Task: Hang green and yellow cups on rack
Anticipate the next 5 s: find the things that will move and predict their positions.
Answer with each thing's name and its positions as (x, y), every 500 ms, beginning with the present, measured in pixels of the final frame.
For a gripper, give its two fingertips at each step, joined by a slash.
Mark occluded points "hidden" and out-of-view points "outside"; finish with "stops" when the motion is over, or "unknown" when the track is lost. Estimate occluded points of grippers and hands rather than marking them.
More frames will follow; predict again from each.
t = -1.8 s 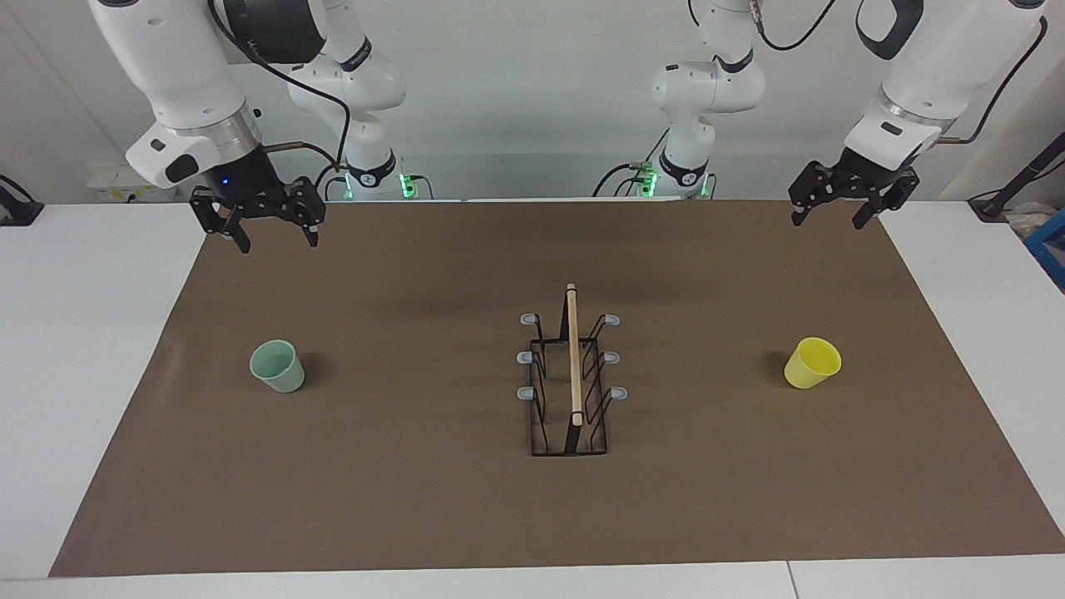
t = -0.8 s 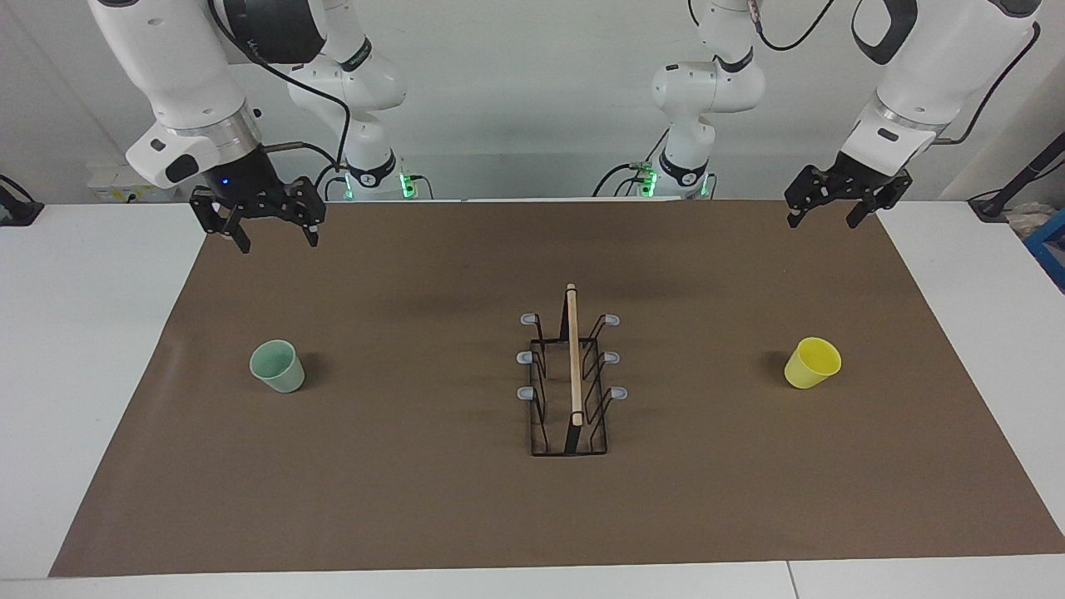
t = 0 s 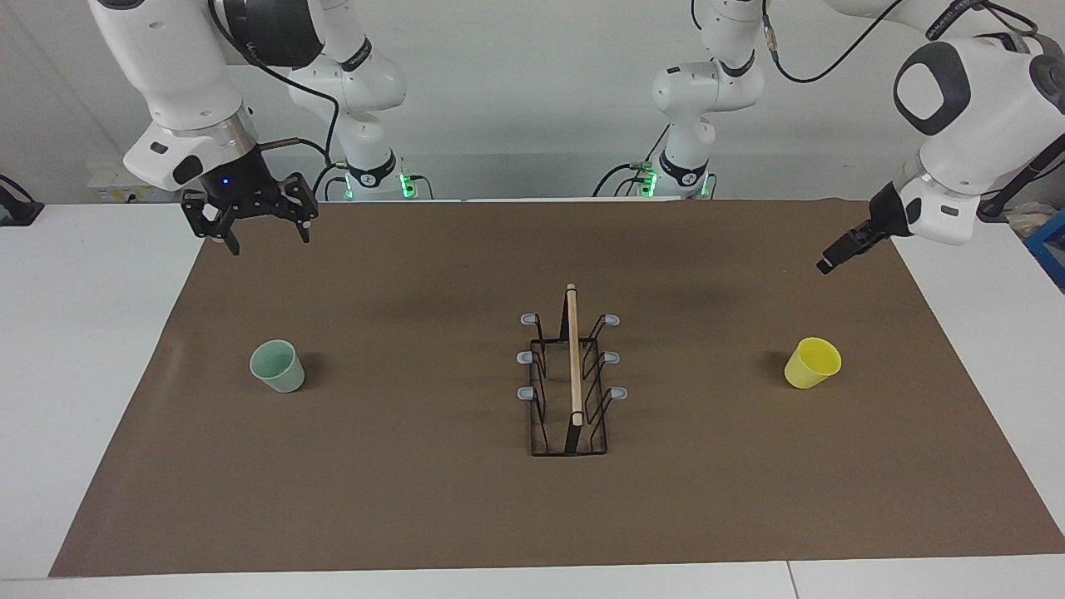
green cup: (276, 366) (276, 366) (276, 366) (276, 366) (276, 366) (276, 366) (276, 366) (273, 362) (270, 360) (268, 356) (276, 344)
yellow cup: (812, 363) (812, 363) (812, 363) (812, 363) (812, 363) (812, 363) (812, 363) (782, 385) (773, 394) (761, 372) (718, 349)
robot's left gripper: (834, 285)/(863, 260) (871, 332)/(879, 296) (918, 381)/(895, 338) (894, 392)/(863, 352) (878, 388)/(845, 350) (852, 381)/(820, 345) (827, 383)/(793, 349) (802, 406)/(770, 375) (795, 407)/(770, 384) (786, 392)/(766, 370) (724, 363)/(719, 343)
robot's right gripper: (225, 254)/(289, 238) (242, 288)/(292, 262) (271, 336)/(300, 302) (284, 362)/(299, 325) (318, 383)/(317, 344) (304, 388)/(296, 349) (289, 390)/(282, 353) (275, 391)/(269, 355) (272, 389)/(268, 364) (270, 386)/(268, 362) (281, 373)/(287, 350)

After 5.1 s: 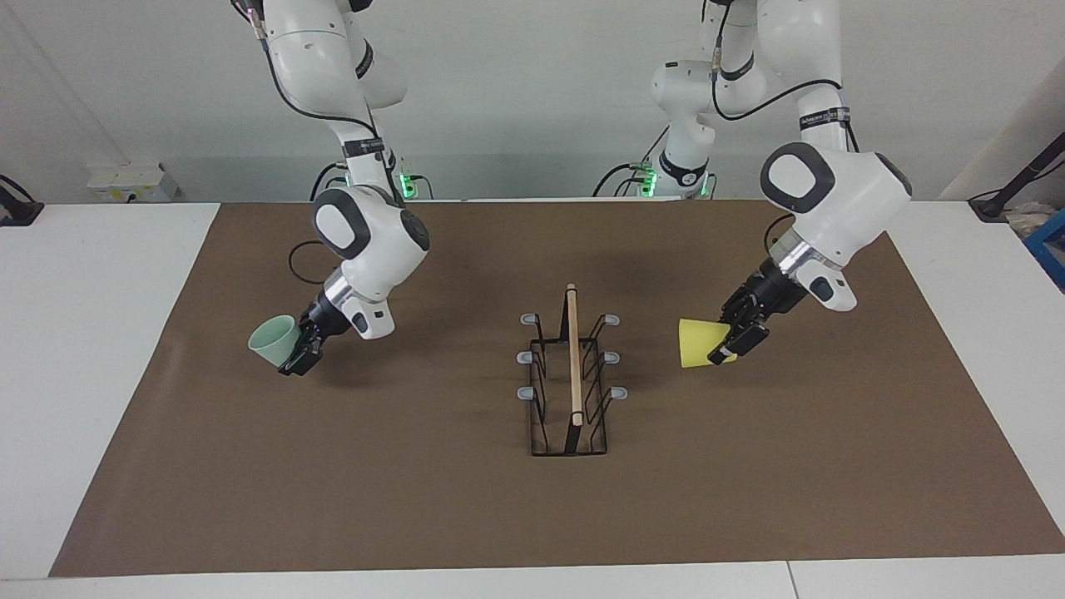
green cup: (278, 341) (330, 317) (379, 299) (419, 295) (445, 285) (434, 269) (437, 268) (477, 272) (515, 294) (532, 315) (532, 323)
yellow cup: (707, 343) (655, 331) (622, 318) (605, 316) (603, 336) stops
robot's left gripper: (708, 358)/(708, 338) (664, 349)/(676, 328) (628, 338)/(647, 319) (600, 323)/(625, 305) (603, 315)/(642, 293) (662, 314)/(710, 299) (754, 295)/(806, 288) (823, 259)/(878, 259) (817, 240)/(876, 243) (810, 238)/(869, 241) (808, 233)/(866, 236)
robot's right gripper: (287, 368)/(295, 345) (326, 345)/(342, 324) (377, 323)/(397, 303) (421, 322)/(448, 301) (450, 311)/(474, 284) (439, 285)/(461, 255) (445, 288)/(465, 258) (497, 288)/(517, 258) (534, 315)/(553, 286) (540, 328)/(559, 300) (536, 338)/(553, 311)

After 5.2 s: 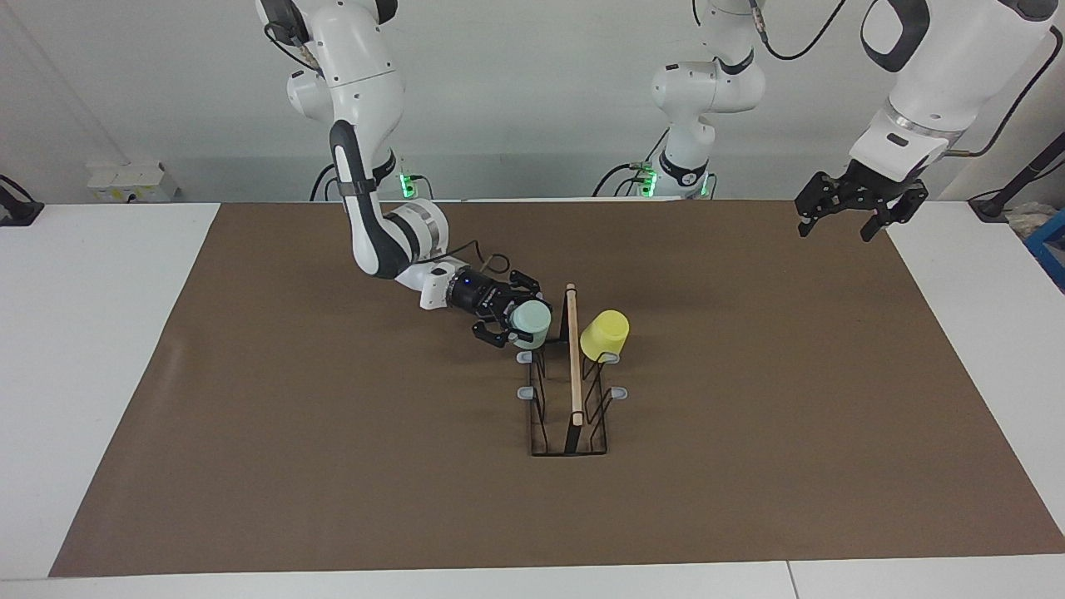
robot's right gripper: (534, 339)/(552, 311) (526, 343)/(551, 304) (514, 339)/(544, 302) (497, 299)/(528, 264) (428, 279)/(455, 241) (360, 264)/(381, 220) (293, 249)/(325, 205) (290, 240)/(343, 212) (288, 240)/(345, 231) (284, 254)/(339, 249) (327, 234)/(382, 230)

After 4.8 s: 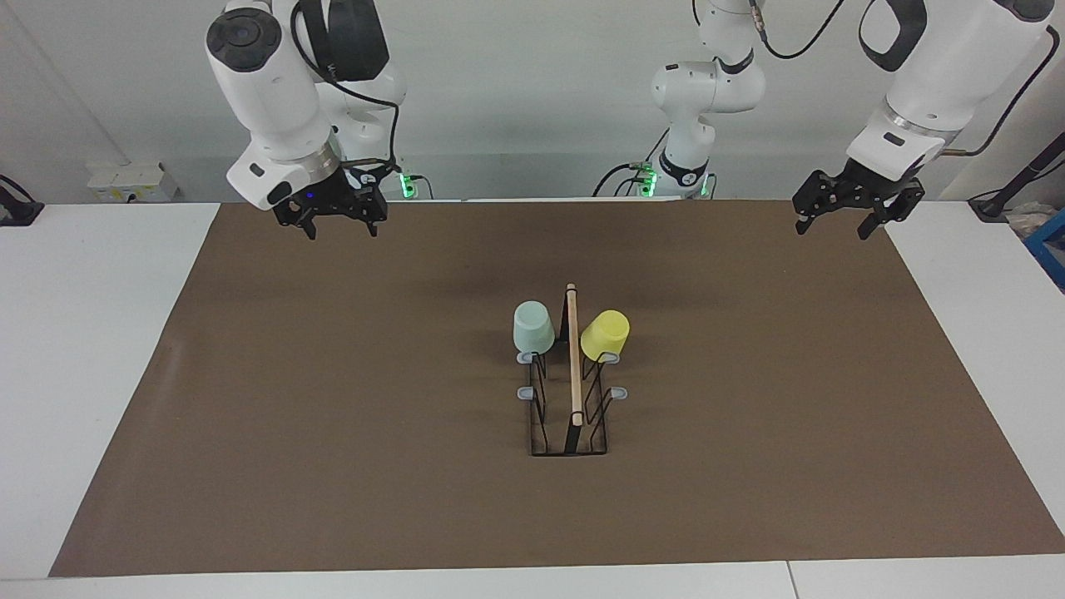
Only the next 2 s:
robot's right gripper: (312, 235)/(368, 233) (314, 246)/(369, 242) (306, 252)/(362, 248) (286, 251)/(344, 250) (285, 251)/(343, 251)

